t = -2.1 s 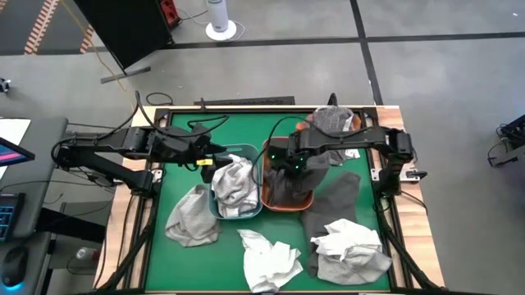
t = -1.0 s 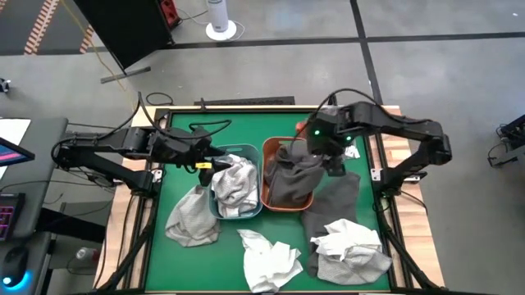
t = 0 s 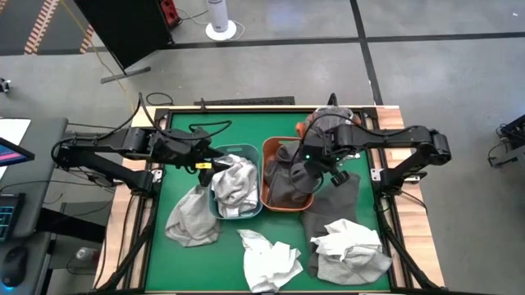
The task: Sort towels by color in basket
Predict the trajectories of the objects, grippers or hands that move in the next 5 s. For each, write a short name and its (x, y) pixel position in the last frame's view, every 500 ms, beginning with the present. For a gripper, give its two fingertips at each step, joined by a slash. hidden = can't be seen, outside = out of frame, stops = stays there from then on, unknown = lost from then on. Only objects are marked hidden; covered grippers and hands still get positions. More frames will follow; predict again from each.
white towel: (270, 262) (270, 262) (270, 262) (270, 262) (270, 262) (270, 262) (270, 262) (270, 262) (270, 262) (270, 262) (260, 251)
robot's left gripper: (224, 155)/(229, 166) (225, 155)/(230, 165) (225, 155)/(230, 165) (224, 159)/(229, 169) (218, 163)/(223, 175) (227, 194)/(227, 207) (256, 223)/(253, 236) (264, 230)/(260, 243) (262, 240)/(256, 253) (260, 240)/(257, 247) (250, 246)/(250, 246)
robot's right gripper: (320, 166)/(320, 165) (297, 165)/(297, 164) (284, 185)/(283, 184) (292, 179)/(292, 177) (293, 179)/(295, 167) (295, 151)/(300, 137) (308, 133)/(315, 118) (315, 133)/(321, 118) (316, 139)/(320, 122) (320, 137)/(325, 120) (320, 133)/(325, 117)

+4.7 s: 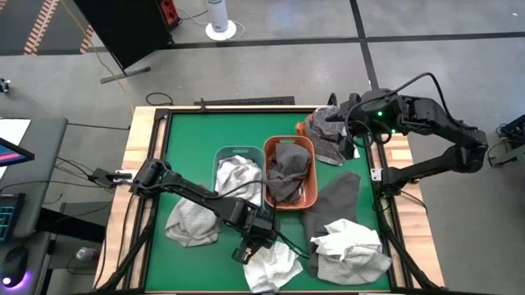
white towel: (270, 262) (253, 243) (244, 197) (236, 157) (238, 131) (246, 141) (242, 163) (226, 175) (217, 181) (228, 178) (236, 179)
robot's left gripper: (258, 247)/(257, 247) (235, 230)/(235, 230) (227, 178)/(227, 178) (206, 104)/(206, 104) (216, 72)/(216, 72) (229, 102)/(229, 102) (202, 142)/(202, 142) (183, 168)/(183, 168) (176, 173)/(176, 173) (202, 157)/(202, 157) (219, 155)/(219, 155)
robot's right gripper: (321, 136)/(326, 120) (317, 126)/(323, 111) (305, 121)/(314, 107) (298, 124)/(307, 110) (304, 120)/(312, 106) (303, 121)/(313, 107) (305, 123)/(314, 108) (298, 120)/(307, 106) (256, 160)/(260, 143) (231, 187)/(233, 172) (241, 184)/(244, 169)

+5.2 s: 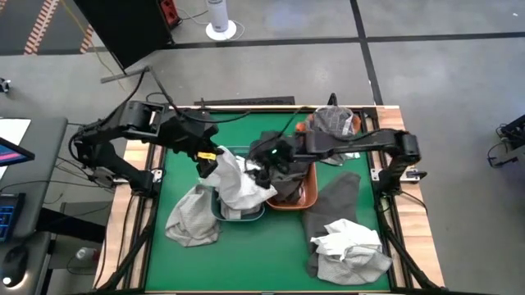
white towel: (238, 179) (240, 183) (240, 185) (240, 186) (240, 186) (241, 186) (242, 186) (244, 185) (248, 183) stops
robot's left gripper: (223, 152)/(223, 152) (249, 163)/(249, 163) (243, 175)/(243, 175) (238, 180)/(239, 182) (237, 164)/(241, 174) (206, 179)/(203, 190) (206, 182)/(204, 187) (215, 184)/(215, 184) (237, 179)/(237, 179) (237, 185)/(237, 186) (233, 180)/(235, 190)
robot's right gripper: (245, 171)/(248, 156) (290, 143)/(294, 126) (304, 137)/(311, 121) (302, 142)/(309, 127) (305, 144)/(311, 128) (301, 142)/(308, 126) stops

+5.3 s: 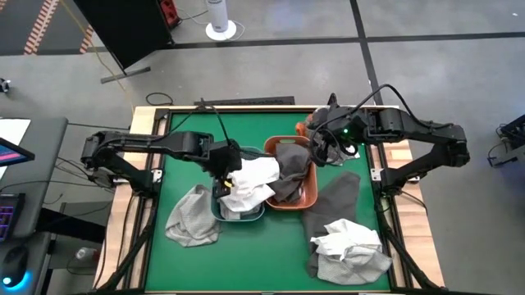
white towel: (250, 183) (241, 185) (234, 187) (236, 186) (238, 187) (240, 187) (241, 186) (239, 185) stops
robot's left gripper: (233, 174)/(234, 186) (255, 169)/(256, 181) (242, 183)/(243, 193) (241, 171)/(242, 182) (222, 167)/(223, 178) (225, 178)/(224, 189) (223, 181)/(223, 191) (229, 170)/(228, 181) (258, 159)/(258, 171) (265, 160)/(263, 169) (263, 166)/(263, 166)
robot's right gripper: (301, 143)/(308, 128) (298, 147)/(306, 132) (291, 159)/(298, 144) (293, 154)/(301, 139) (293, 150)/(301, 134) (292, 150)/(300, 134) (293, 149)/(300, 134) (293, 147)/(301, 132) (294, 149)/(302, 134) (303, 154)/(311, 140) (305, 155)/(314, 141)

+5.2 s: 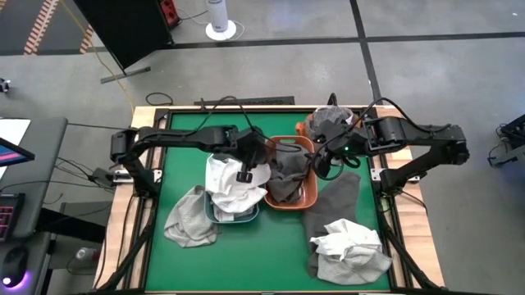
light gray waffle towel: (191, 219) (191, 219) (191, 219) (191, 219) (191, 219) (191, 219) (191, 219) (191, 219) (192, 216) (199, 189) (231, 156)
robot's left gripper: (262, 163)/(262, 163) (223, 174)/(223, 174) (224, 179)/(224, 180) (226, 171)/(228, 182) (212, 166)/(214, 179) (184, 190)/(188, 202) (189, 199)/(192, 211) (192, 202)/(194, 209) (192, 216)/(192, 216) (196, 167)/(196, 167) (218, 142)/(218, 142)
robot's right gripper: (305, 155)/(314, 141) (304, 147)/(313, 132) (302, 146)/(311, 131) (302, 145)/(311, 130) (303, 144)/(312, 129) (303, 142)/(312, 127) stops

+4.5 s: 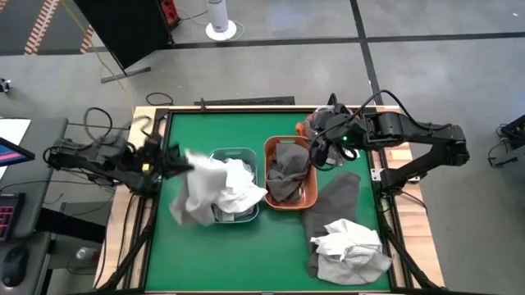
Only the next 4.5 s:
light gray waffle towel: (199, 189) (231, 156) (240, 181) (241, 186) (241, 188) (240, 188) (236, 191) stops
robot's left gripper: (196, 167)/(196, 167) (218, 142)/(218, 142) (230, 161)/(231, 161) (227, 179)/(227, 179) (226, 178)/(230, 184) (225, 159)/(229, 170) (241, 180)/(245, 191) (240, 182)/(243, 193) (245, 168)/(247, 180) (262, 176)/(262, 188)

